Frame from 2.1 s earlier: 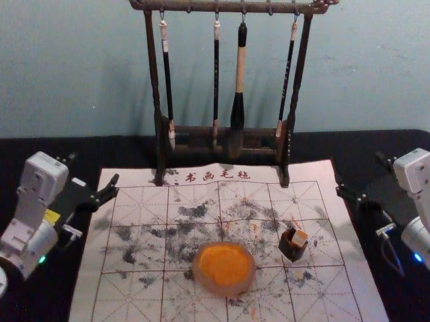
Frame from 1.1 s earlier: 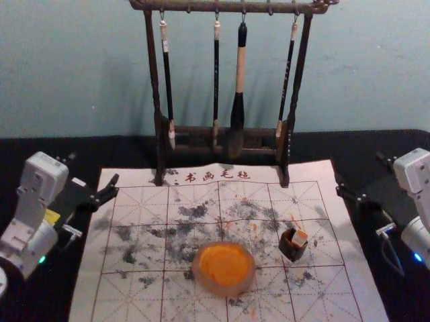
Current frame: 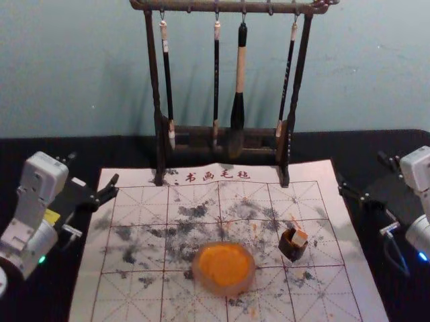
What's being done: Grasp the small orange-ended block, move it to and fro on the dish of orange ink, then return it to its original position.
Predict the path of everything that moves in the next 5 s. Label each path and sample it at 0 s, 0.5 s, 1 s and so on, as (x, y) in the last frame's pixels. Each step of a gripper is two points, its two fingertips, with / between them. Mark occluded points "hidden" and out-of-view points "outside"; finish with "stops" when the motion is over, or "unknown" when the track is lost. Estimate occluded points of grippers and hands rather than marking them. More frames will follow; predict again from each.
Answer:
small orange-ended block: (296, 243) (296, 243) (296, 243) (296, 243) (296, 243) (296, 243) (297, 243) (298, 242) (299, 241) (301, 233) (304, 220)
robot's right gripper: (341, 174)/(379, 153) (335, 193)/(372, 167) (307, 236)/(336, 202) (295, 252)/(321, 216) (289, 250)/(315, 216) (289, 249)/(315, 216) (289, 248)/(314, 216) (294, 241)/(308, 223) (301, 235)/(305, 230) (302, 233)/(305, 229) (305, 224)/(308, 220)

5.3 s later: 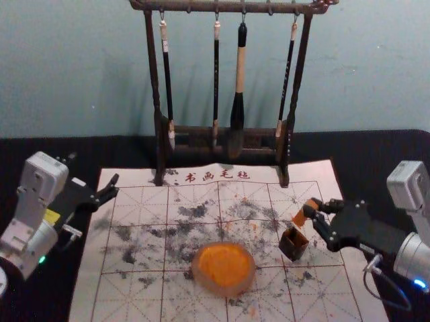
small orange-ended block: (305, 213) (277, 205) (251, 229) (238, 250) (229, 261) (225, 258) (230, 250) (241, 250) (236, 264) (224, 264) (223, 252)
robot's right gripper: (308, 205)/(311, 200) (280, 194)/(283, 190) (247, 224)/(250, 219) (235, 249)/(237, 244) (227, 257)/(230, 251) (222, 255)/(224, 249) (228, 241)/(230, 235) (240, 244)/(242, 239) (234, 260)/(236, 254) (222, 259)/(224, 253) (219, 247)/(222, 241)

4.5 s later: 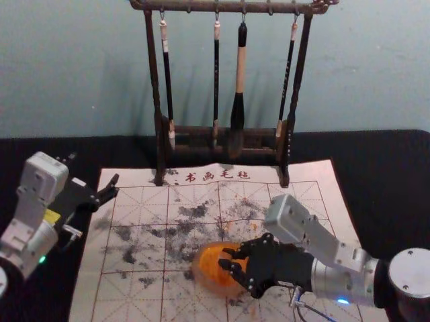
small orange-ended block: (224, 264) (223, 252) (232, 246) (240, 255) (231, 265) (234, 258) (238, 252) (236, 251) (230, 255) (224, 259) (227, 257)
robot's right gripper: (222, 259)/(224, 253) (219, 247)/(222, 241) (230, 240)/(233, 235) (239, 249)/(241, 244) (230, 260)/(232, 254) (223, 249)/(226, 244) (233, 241)/(235, 236) (239, 253)/(242, 248) (229, 263)/(231, 258) (221, 257)/(223, 252) (226, 247)/(228, 242)

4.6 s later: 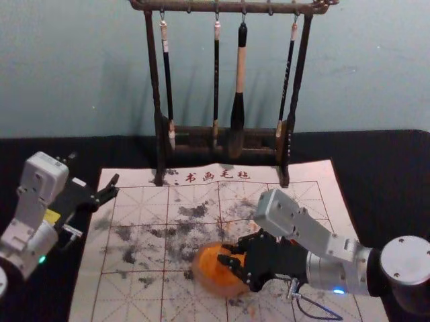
small orange-ended block: (223, 260) (228, 256) (233, 251) (248, 237) (274, 215) (284, 222) (294, 229) (297, 233) (297, 236) (296, 237) (299, 241)
robot's right gripper: (221, 255)/(223, 249) (228, 247)/(230, 241) (235, 249)/(237, 243) (241, 232)/(243, 226) (281, 204)/(285, 199) (299, 210)/(302, 205) (298, 221)/(301, 217) (297, 227)/(300, 223) (296, 232)/(299, 228) (296, 233)/(299, 229) (294, 235)/(300, 227)

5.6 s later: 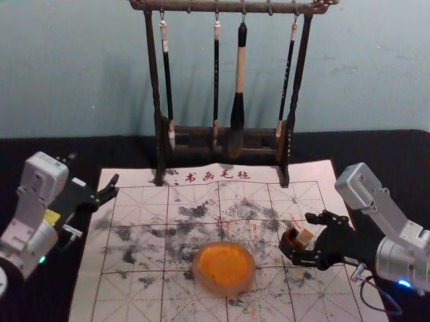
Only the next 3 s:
robot's right gripper: (286, 244)/(306, 217) (285, 224)/(313, 193) (331, 161)/(375, 141) (356, 187)/(400, 174) stops

